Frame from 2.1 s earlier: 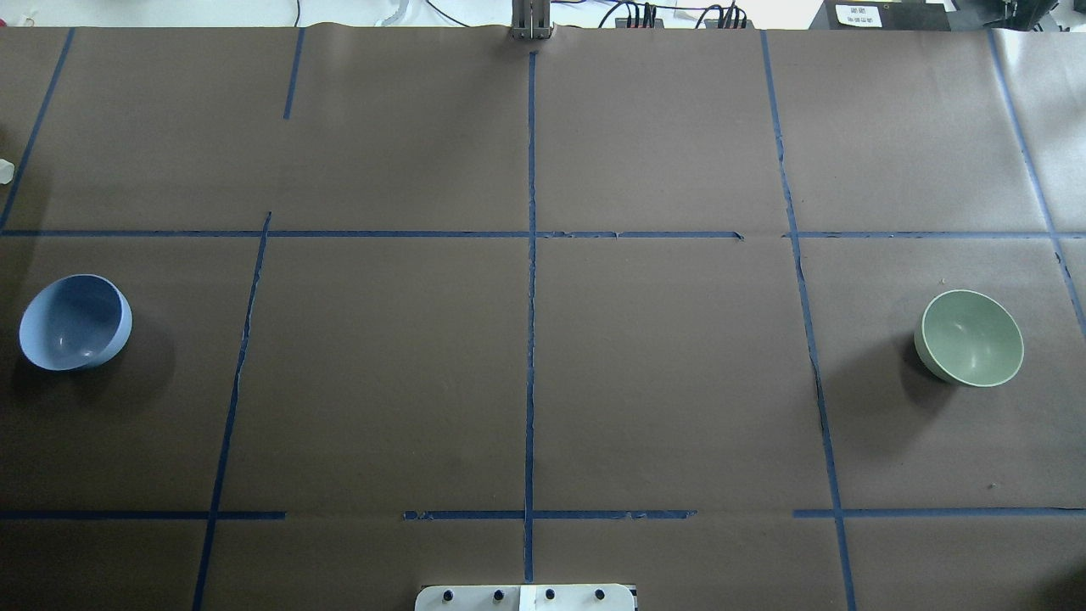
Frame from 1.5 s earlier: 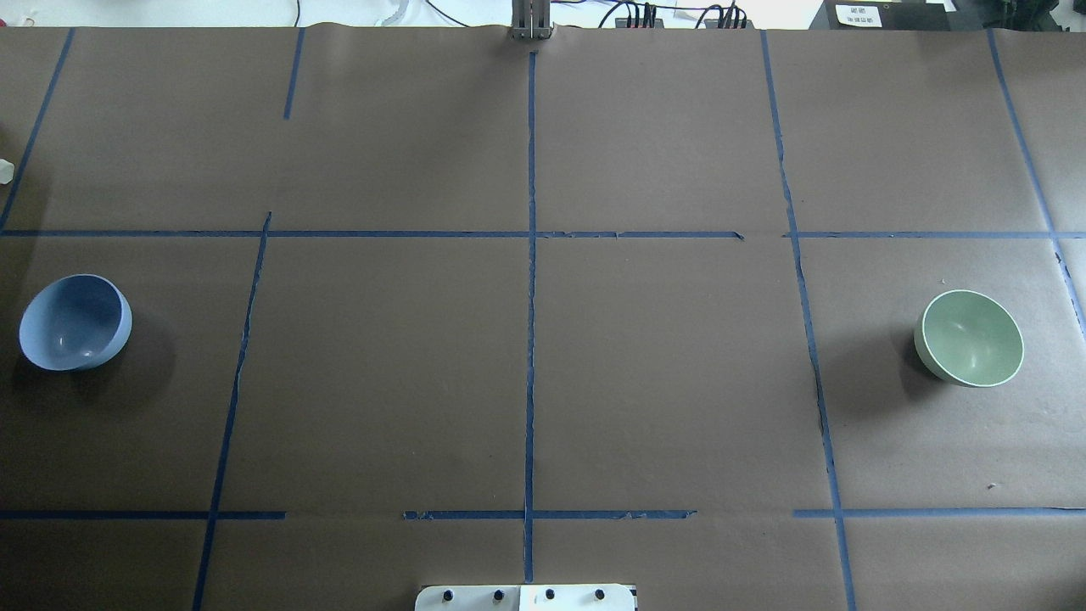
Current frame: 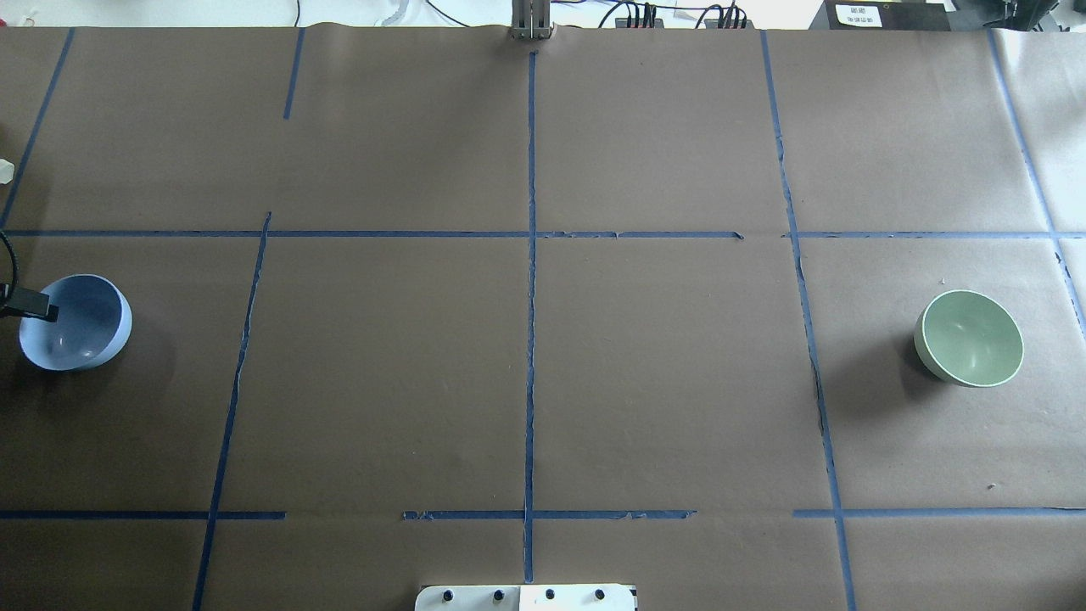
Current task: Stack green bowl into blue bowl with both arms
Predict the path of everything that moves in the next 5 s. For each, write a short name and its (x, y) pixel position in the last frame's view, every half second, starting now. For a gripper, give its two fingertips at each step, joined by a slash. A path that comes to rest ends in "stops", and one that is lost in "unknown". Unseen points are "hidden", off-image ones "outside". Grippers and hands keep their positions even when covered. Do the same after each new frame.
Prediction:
blue bowl: (75, 322) (94, 318) (124, 311) (291, 269) (493, 303) (543, 313) stops
robot's left gripper: outside/(55, 319) (38, 335)/(65, 335) (82, 318)/(85, 317) (239, 288)/(242, 287) (463, 330)/(466, 328) (499, 337)/(502, 336) (453, 326)/(488, 317) (184, 250)/(263, 261) outside outside outside
robot's right gripper: outside outside outside outside outside outside outside outside (1035, 232)/outside (1006, 246)/(1073, 246) (992, 289)/(1054, 288)

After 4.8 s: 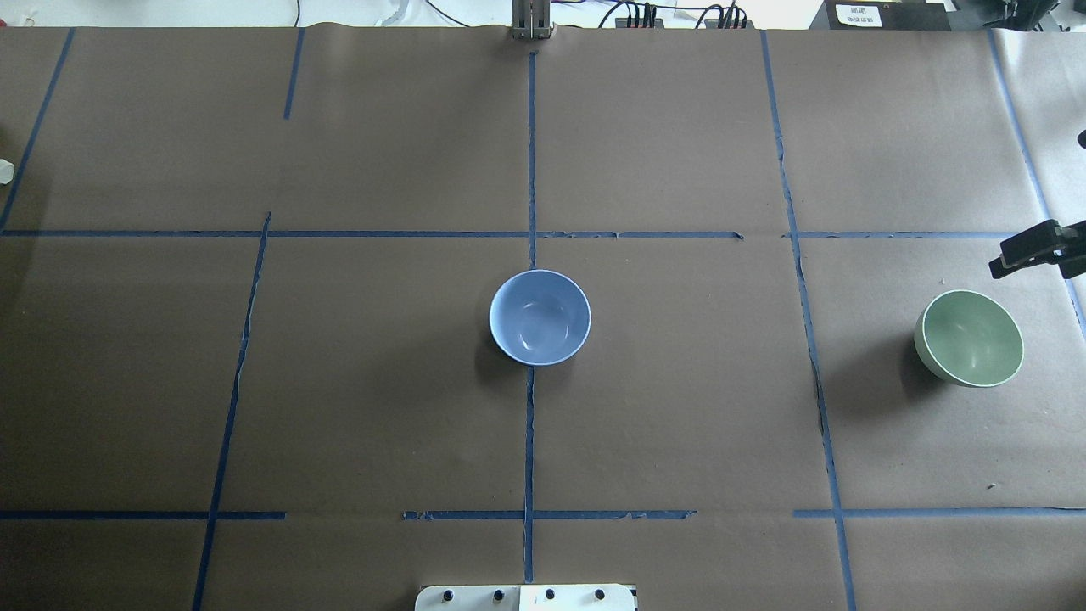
green bowl: (969, 338) (969, 338) (953, 333) (936, 327) (898, 321) (741, 313) (583, 305) (534, 310) stops
robot's right gripper: (996, 271)/(1061, 271) (988, 318)/(1046, 315) (970, 336)/(1015, 334) (984, 335)/(986, 335) (941, 308)/(944, 308) (728, 258)/(731, 259) (589, 303)/(592, 304) (581, 330)/(584, 331) (584, 332)/(587, 332) (574, 308)/(610, 318) (663, 226)/(728, 236)

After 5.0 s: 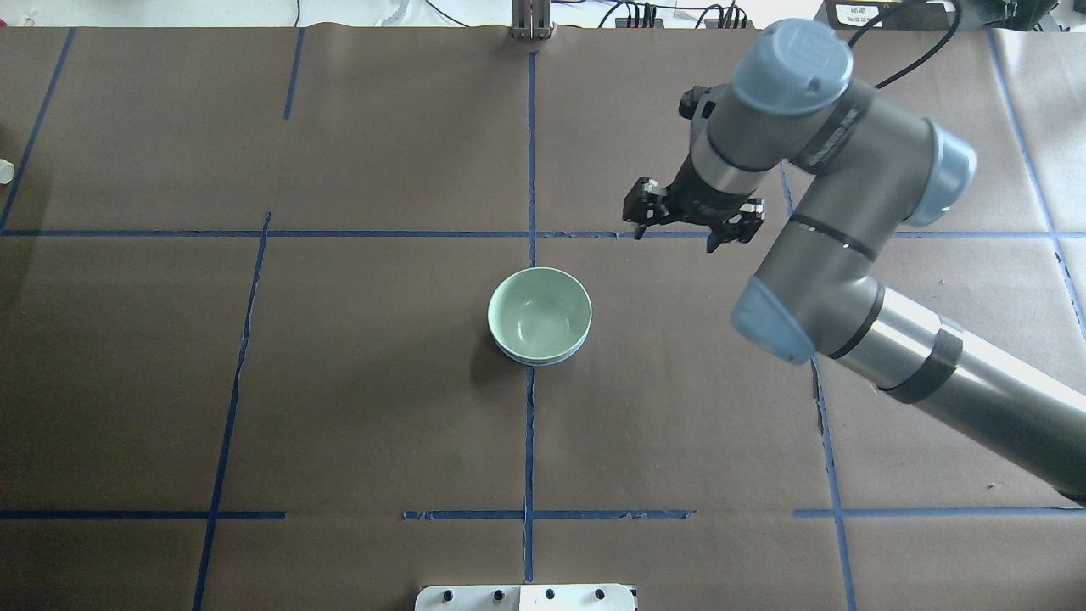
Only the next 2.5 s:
robot's right gripper: (645, 234)/(711, 245) (917, 199)/(979, 191) outside outside stops

